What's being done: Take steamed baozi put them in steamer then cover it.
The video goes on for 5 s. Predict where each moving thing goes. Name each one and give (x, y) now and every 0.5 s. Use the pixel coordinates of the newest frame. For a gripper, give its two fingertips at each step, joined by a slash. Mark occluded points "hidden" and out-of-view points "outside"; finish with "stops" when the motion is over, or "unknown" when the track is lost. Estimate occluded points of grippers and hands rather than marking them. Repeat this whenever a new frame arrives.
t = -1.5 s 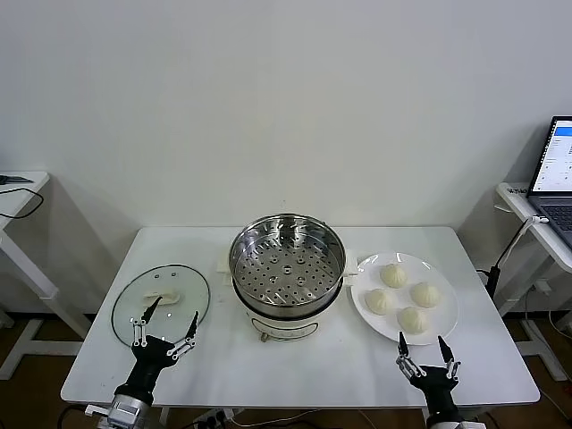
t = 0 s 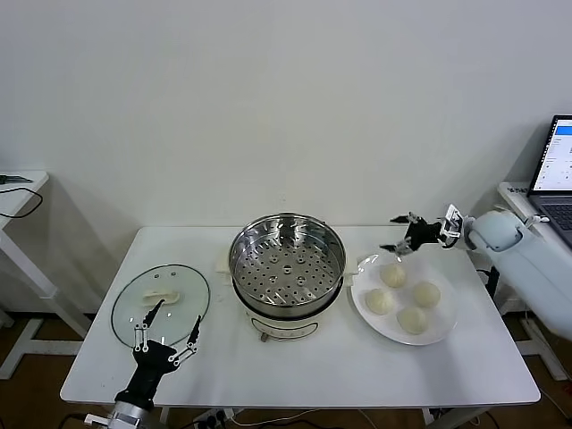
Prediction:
white baozi: (393, 275) (393, 275) (393, 275) (381, 262) (360, 240) (339, 217) (311, 222) (291, 240) (285, 245) stops
robot's right gripper: (397, 230)/(389, 257) (408, 255)/(413, 282) (401, 260)/(407, 286) (396, 265)/(402, 288) (392, 246)/(400, 267) (341, 201)/(363, 218) (296, 224)/(323, 229) (282, 241)/(307, 244) (275, 242)/(305, 246) (324, 206)/(351, 225) (384, 244)/(400, 272)

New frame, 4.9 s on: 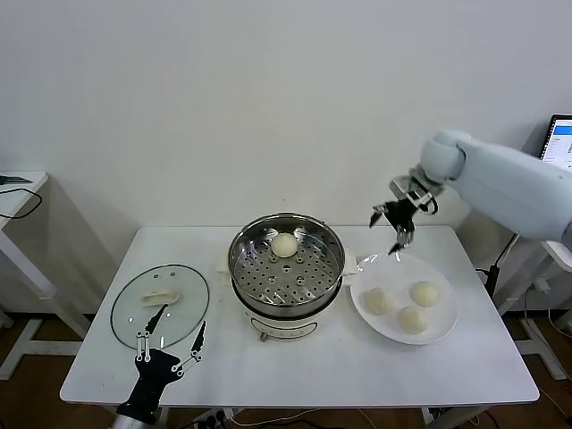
white baozi: (379, 301) (379, 301) (379, 301) (379, 283) (379, 253) (332, 238) (286, 249) (264, 267) (255, 274) stops
robot's right gripper: (380, 233)/(397, 260) (387, 276)/(398, 303) (381, 289)/(391, 316) (383, 290)/(391, 312) (384, 247)/(395, 267) (334, 218)/(347, 239) (282, 241)/(293, 261) (260, 260)/(270, 280) (257, 258)/(268, 284) (312, 234)/(327, 262) (405, 261)/(420, 290)

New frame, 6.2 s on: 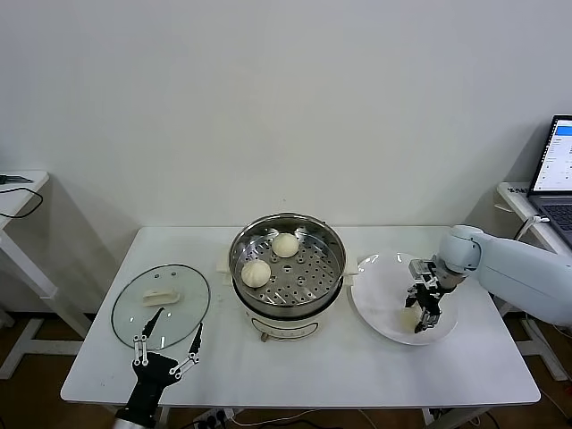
white baozi: (413, 320) (398, 267) (330, 236) (300, 275) (295, 295) stops
robot's right gripper: (412, 310)/(421, 333) (396, 258)/(410, 280) (323, 231)/(351, 244) (291, 276)/(322, 275) (286, 298)/(315, 292) (282, 293)/(317, 286) (324, 235)/(358, 249) (417, 236)/(435, 264) (434, 264)/(444, 291) (428, 277)/(435, 304) (426, 285)/(432, 307)

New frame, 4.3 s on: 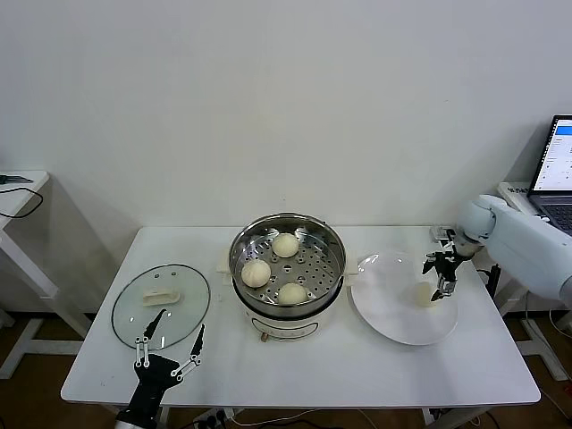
white baozi: (425, 294) (425, 294) (414, 281) (373, 240) (333, 241) (320, 255) (318, 261) (318, 266) stops
robot's left gripper: (163, 312)/(204, 327) (161, 313)/(202, 329) (158, 311)/(200, 327) (161, 307)/(202, 322) (166, 303)/(207, 320) (164, 304)/(205, 320) (162, 305)/(204, 321) (159, 302)/(201, 317) (148, 287)/(190, 301) (147, 272)/(182, 289) (150, 284)/(170, 304)
robot's right gripper: (430, 274)/(438, 301) (425, 283)/(432, 308) (426, 280)/(431, 300) (382, 234)/(392, 254) (330, 231)/(343, 251) (319, 245)/(330, 265) (316, 256)/(328, 278) (314, 248)/(328, 275) (308, 200)/(310, 234) (375, 160)/(345, 181) (441, 222)/(405, 224)

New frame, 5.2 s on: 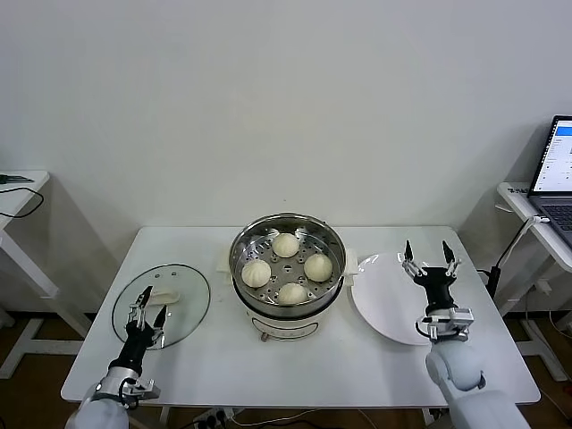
glass lid with white handle: (161, 307) (161, 307) (161, 307) (160, 306) (150, 296) (153, 260) (217, 232) (282, 246) (290, 254) (287, 258) (286, 259)
robot's left gripper: (152, 287)/(168, 308) (150, 278)/(162, 298) (153, 274)/(163, 295) (158, 275)/(164, 288) (154, 280)/(155, 283) (128, 240)/(131, 243) (189, 194)/(192, 197) (278, 209)/(279, 213) (291, 218)/(292, 222) (291, 223)/(290, 227) (288, 224)/(287, 227)
robot's right gripper: (446, 240)/(411, 239) (450, 264)/(415, 261) (449, 271)/(413, 267) (450, 271)/(414, 266) (446, 270)/(410, 266) (444, 271)/(408, 267) (444, 273)/(409, 269) (443, 277)/(408, 272) (438, 277)/(404, 272) stops

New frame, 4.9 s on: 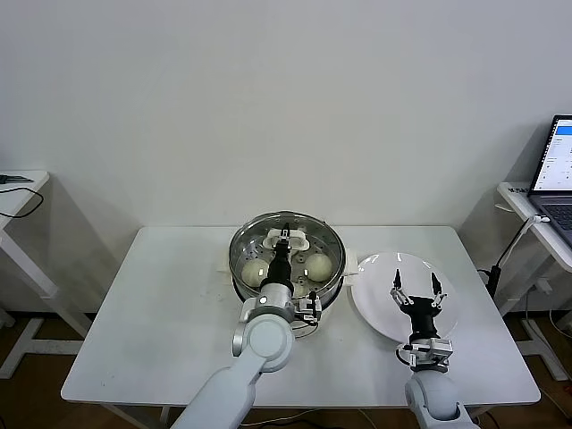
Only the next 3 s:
robot's left gripper: (288, 224)/(288, 227) (289, 226)/(289, 229) (289, 227)/(289, 232) (287, 221)/(287, 239) (267, 220)/(274, 247) (209, 220)/(234, 247) (159, 241)/(199, 257)

